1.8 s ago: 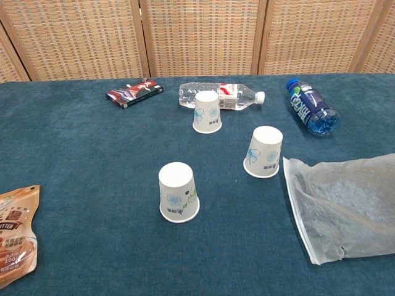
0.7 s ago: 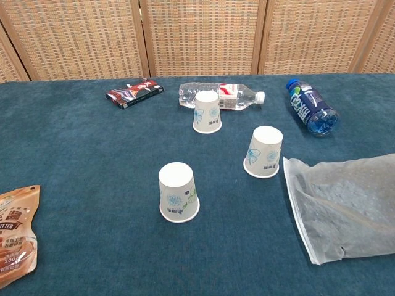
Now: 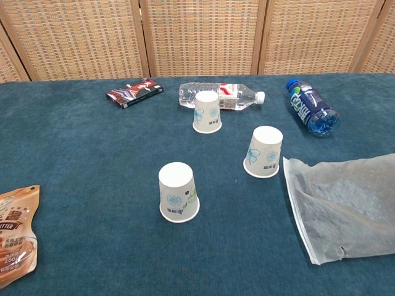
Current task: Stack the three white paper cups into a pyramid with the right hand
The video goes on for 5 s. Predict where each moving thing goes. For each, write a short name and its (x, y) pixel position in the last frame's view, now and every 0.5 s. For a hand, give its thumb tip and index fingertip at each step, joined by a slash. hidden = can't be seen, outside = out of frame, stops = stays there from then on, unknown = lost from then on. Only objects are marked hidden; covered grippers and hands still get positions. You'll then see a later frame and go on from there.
white paper cup with green print: (178, 192) (178, 192) (178, 192) (178, 192) (178, 192) (178, 192) (181, 196) (185, 192) (197, 162) (209, 141) (218, 146)
right robot hand: outside (394, 114)/(355, 46) (317, 130)/(274, 63) (229, 159)/(188, 101) (188, 184)/(153, 131) (187, 195)/(155, 147) (193, 205)/(168, 165) (195, 201)/(175, 167) (205, 169)/(188, 136) (216, 147)/(203, 117) (225, 151)/(212, 123)

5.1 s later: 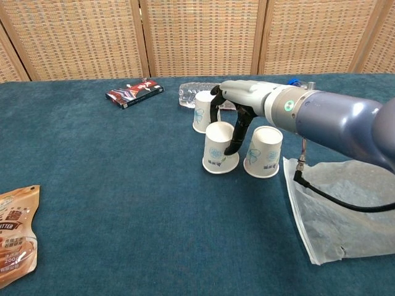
white paper cup with blue print: (207, 112) (207, 112) (207, 112) (207, 112) (207, 112) (207, 112) (207, 112) (207, 113) (206, 113) (197, 77) (243, 66)
right robot hand: (226, 152)/(214, 124) (231, 157)/(210, 121) (233, 141)/(209, 101) (224, 115)/(203, 77) (216, 99)/(197, 64) (216, 107)/(199, 73) (221, 113)/(206, 85) (219, 119)/(207, 92) (215, 117)/(205, 92) (208, 82)/(196, 52) (257, 71)/(243, 37)

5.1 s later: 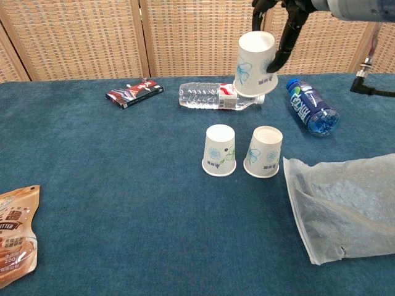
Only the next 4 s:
white paper cup with blue print: (256, 65) (259, 88) (252, 103) (250, 112) (245, 116) stops
right robot hand: (270, 70)/(256, 35) (273, 94)/(259, 58) (266, 109)/(251, 74) (263, 118)/(249, 85) (258, 122)/(245, 89) (263, 123)/(244, 87) (289, 117)/(263, 73) (338, 109)/(304, 46) outside

